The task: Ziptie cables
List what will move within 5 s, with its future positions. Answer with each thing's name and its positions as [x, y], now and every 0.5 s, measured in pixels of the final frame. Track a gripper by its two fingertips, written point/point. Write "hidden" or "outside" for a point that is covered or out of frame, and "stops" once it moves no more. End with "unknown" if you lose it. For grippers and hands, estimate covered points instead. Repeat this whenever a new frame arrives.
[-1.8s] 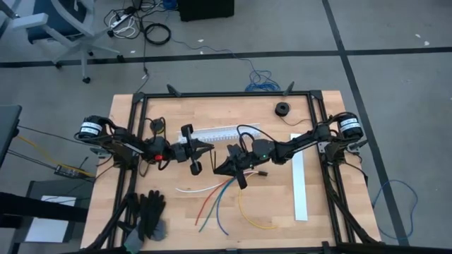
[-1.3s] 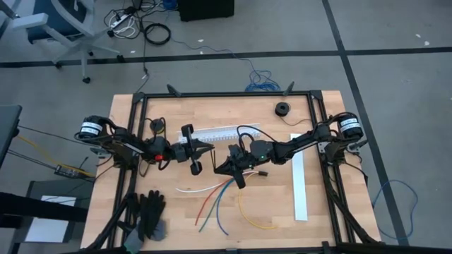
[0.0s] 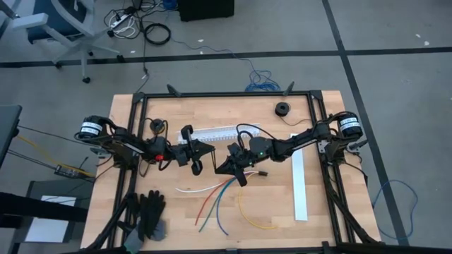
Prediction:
robot's right gripper: [215, 172]/[215, 172] [215, 173]/[215, 173] [216, 172]/[216, 172] [215, 171]/[215, 171] [215, 171]/[215, 171] [215, 172]/[215, 172] [216, 176]/[216, 176] [215, 172]/[215, 172] [215, 171]/[215, 171] [213, 161]/[213, 161] [215, 170]/[215, 170]

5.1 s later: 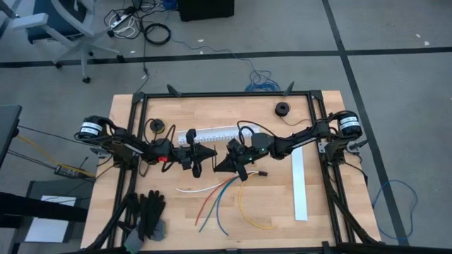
robot's right gripper: [215, 170]/[215, 170] [214, 168]/[214, 167] [213, 165]/[213, 165] [213, 162]/[213, 162] [213, 164]/[213, 162] [219, 176]/[218, 173] [224, 180]/[223, 178] [219, 176]/[218, 172] [240, 164]/[240, 161] [268, 168]/[268, 167] [270, 172]/[271, 169]

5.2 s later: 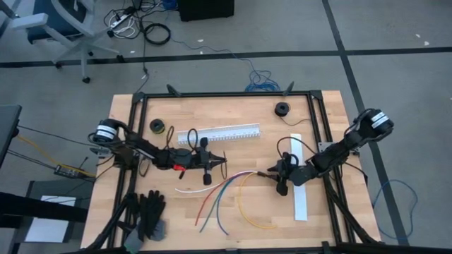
multicolored cable bundle: [227, 195] [226, 195] [225, 195] [225, 195] [225, 192] [226, 190] [238, 167] [248, 147] [241, 156] [231, 170] [229, 183]
robot's right gripper: [266, 176]/[267, 171] [260, 179]/[261, 174] [260, 183]/[261, 179] [262, 184]/[262, 180] [257, 174]/[258, 169] [257, 168]/[257, 168] [273, 144]/[273, 144] [281, 135]/[281, 135] [267, 163]/[267, 162] [249, 183]/[250, 182] [246, 199]/[246, 195]

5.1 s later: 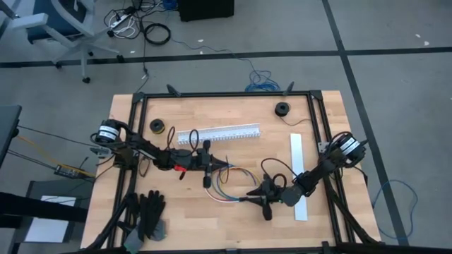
black zip tie: [225, 171] [227, 177] [225, 183] [223, 190] [219, 196] [217, 197] [219, 195] [221, 191] [225, 186] [231, 182] [232, 180]
robot's left gripper: [228, 164]/[228, 164] [228, 170]/[228, 170] [227, 177]/[227, 177] [226, 183]/[226, 183] [218, 189]/[218, 189] [216, 189]/[216, 189] [216, 188]/[216, 188] [217, 186]/[217, 186] [229, 178]/[229, 178] [232, 175]/[232, 175] [232, 174]/[232, 174]
robot's right gripper: [246, 199]/[246, 195] [253, 185]/[254, 181] [249, 181]/[249, 177] [249, 186]/[249, 181] [252, 197]/[252, 192] [253, 198]/[253, 194] [248, 204]/[248, 200] [251, 200]/[251, 195] [239, 186]/[239, 182] [237, 186]/[237, 182] [236, 181]/[236, 180]

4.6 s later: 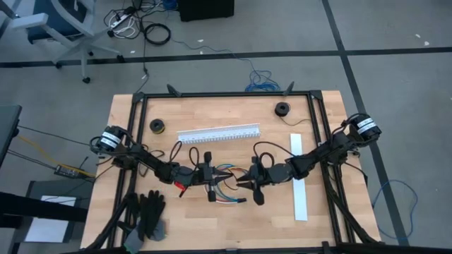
black zip tie: [231, 182] [232, 179] [244, 175] [252, 184] [255, 187] [260, 189] [259, 190] [259, 193] [253, 196] [246, 196] [240, 195]
robot's left gripper: [232, 175]/[232, 175] [232, 174]/[232, 174] [230, 175]/[230, 176] [218, 197]/[218, 198] [224, 201]/[222, 207] [230, 197]/[228, 203] [231, 199]/[230, 205] [230, 201]/[230, 202] [239, 201]/[239, 201] [243, 199]/[243, 199] [244, 200]/[244, 203]
robot's right gripper: [236, 185]/[236, 181] [236, 181]/[236, 180] [241, 183]/[241, 183] [250, 193]/[250, 193] [251, 196]/[251, 196] [257, 198]/[257, 198] [256, 199]/[256, 199] [256, 202]/[256, 202] [252, 207]/[252, 207] [239, 205]/[239, 205] [237, 204]/[237, 204]

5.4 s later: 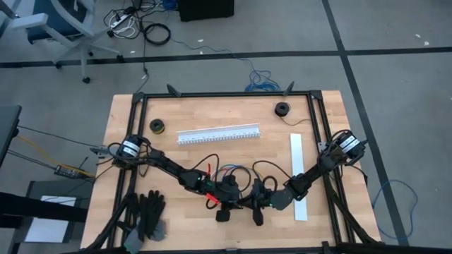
robot's left gripper: [241, 202]/[241, 207] [237, 204]/[236, 209] [230, 190]/[229, 195] [231, 179]/[231, 181] [232, 180]/[232, 183] [233, 184]/[233, 187] [236, 187]/[235, 189] stops

